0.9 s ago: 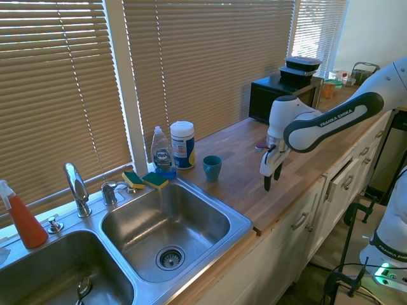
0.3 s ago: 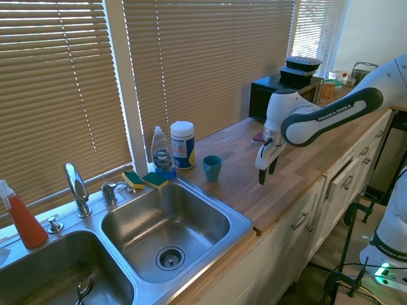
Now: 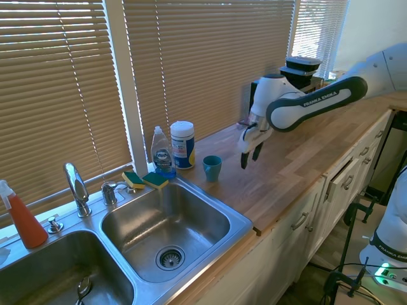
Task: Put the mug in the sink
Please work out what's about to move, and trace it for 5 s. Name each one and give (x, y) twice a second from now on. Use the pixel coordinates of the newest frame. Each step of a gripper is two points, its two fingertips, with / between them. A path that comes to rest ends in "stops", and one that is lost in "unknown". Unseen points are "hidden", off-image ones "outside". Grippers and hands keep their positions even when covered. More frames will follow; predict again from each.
teal mug: (212, 168) (212, 168) (212, 168) (212, 168) (211, 169) (209, 169) (208, 170) (203, 167) (187, 176) (172, 197) (158, 224)
robot gripper: (244, 168)/(254, 160) (225, 159)/(239, 153) (213, 159)/(228, 154) (208, 167)/(224, 163) (207, 171)/(221, 168) (207, 172)/(219, 169) (207, 174)/(216, 171) (203, 171)/(211, 168) (187, 179)/(196, 174) (173, 200)/(181, 195) (159, 228)/(167, 223)

